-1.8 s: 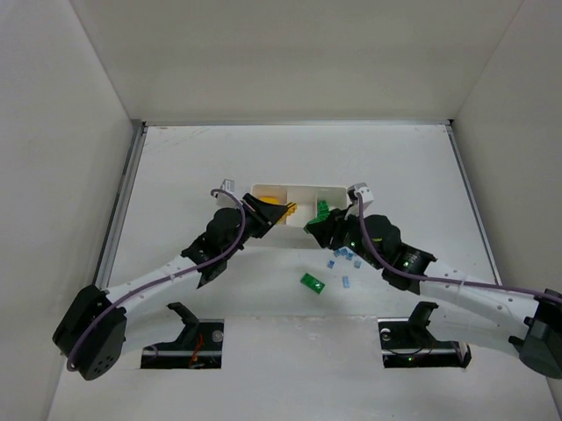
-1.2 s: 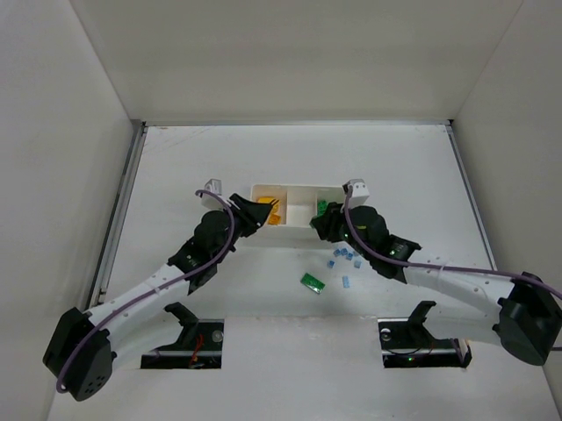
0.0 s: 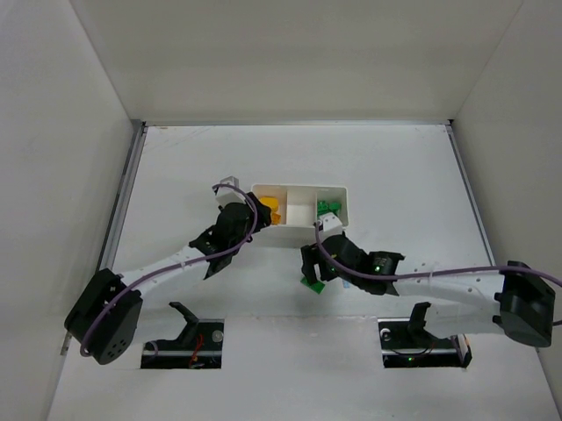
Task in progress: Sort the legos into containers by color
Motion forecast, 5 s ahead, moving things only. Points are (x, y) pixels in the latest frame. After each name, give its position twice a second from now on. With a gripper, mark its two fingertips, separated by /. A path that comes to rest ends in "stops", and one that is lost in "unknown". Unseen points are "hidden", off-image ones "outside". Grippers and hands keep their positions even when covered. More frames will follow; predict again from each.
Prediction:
flat green lego plate: (313, 282) (313, 282) hidden hidden hidden (299, 215) stops
robot's left gripper: (254, 213)/(268, 209) (242, 205)/(259, 199) (232, 205)/(248, 198) (228, 210)/(243, 203) (240, 220)/(254, 216) (277, 244)/(289, 247) (318, 259)/(330, 267) (329, 260)/(338, 266) (328, 261)/(333, 264) (311, 254)/(315, 256) (297, 220)/(301, 222)
robot's right gripper: (303, 269)/(324, 259) (306, 286)/(324, 275) (307, 287)/(317, 280) (303, 273)/(310, 268) (298, 202)/(306, 200) (309, 198)/(320, 197) (361, 238)/(368, 241) (359, 248)/(367, 251) (355, 259)/(364, 263) (353, 258)/(360, 261) (350, 262)/(354, 263)

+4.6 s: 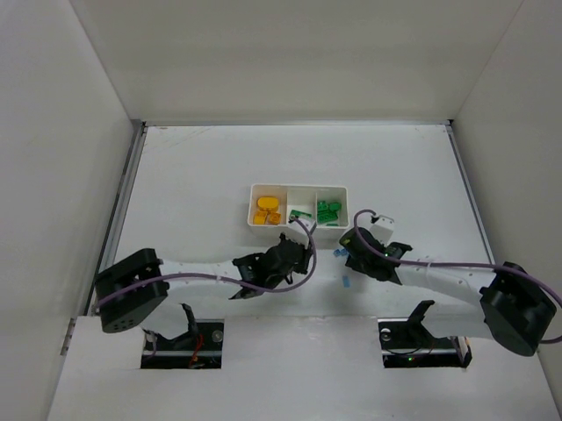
robot's left gripper: (308, 248)/(312, 250) (298, 216)/(302, 217) (292, 202)/(304, 203) (290, 233)/(300, 236) (320, 252)/(331, 257) (330, 251)/(340, 256) (334, 247)/(338, 250) (319, 249)/(324, 251) (291, 214)/(296, 215) (295, 211)/(300, 212) (285, 207)/(298, 209)
robot's right gripper: (352, 259)/(361, 262) (348, 263)/(351, 263) (330, 235)/(333, 235) (303, 203)/(315, 204) (350, 227)/(354, 228) (356, 244)/(364, 248) (355, 249)/(363, 252) (345, 255)/(354, 258) (345, 253)/(352, 254) (344, 250)/(347, 251) (324, 223)/(327, 224)

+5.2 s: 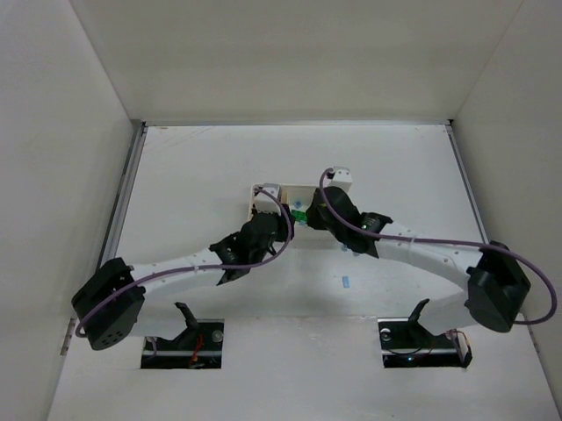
small blue lego: (357, 252) (357, 252) (357, 252) (357, 252) (357, 252) hidden hidden hidden hidden hidden (293, 221)
robot's left gripper: (282, 215)/(294, 217) (310, 252)/(321, 257) (338, 251)/(348, 256) (342, 244)/(348, 246) (333, 244)/(338, 246) (299, 206)/(304, 206) (302, 210)/(308, 210) (295, 206)/(309, 208) (287, 218)/(300, 220) (295, 254)/(306, 258) (328, 275)/(337, 280)
robot's right gripper: (309, 211)/(313, 211) (327, 204)/(336, 205) (354, 227)/(363, 230) (362, 236)/(370, 240) (357, 246)/(367, 250) (351, 246)/(361, 249) (348, 246)/(358, 248) (345, 251)/(354, 252) (342, 254)/(345, 254) (305, 203)/(309, 204) (321, 195)/(331, 196)

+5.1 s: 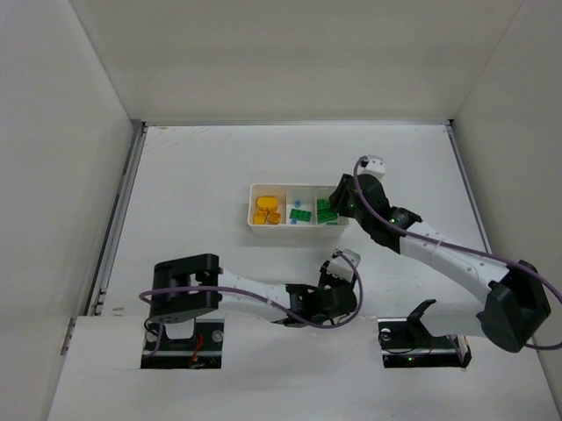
robot's left gripper: (339, 278)/(350, 284) (340, 282)/(351, 286) (340, 281)/(350, 285) (340, 274)/(350, 278) (338, 270)/(345, 272) (334, 266)/(341, 268) (328, 267)/(333, 268) (313, 270)/(318, 272) (297, 224)/(303, 225) (285, 203)/(314, 207) (217, 213)/(248, 202)
robot's right gripper: (331, 197)/(341, 199) (348, 208)/(358, 211) (345, 210)/(355, 212) (344, 212)/(354, 214) (345, 210)/(355, 212) (345, 209)/(355, 211) (350, 206)/(359, 209) (353, 205)/(362, 208) (351, 207)/(361, 210) (350, 214)/(359, 217) (341, 233)/(344, 233)

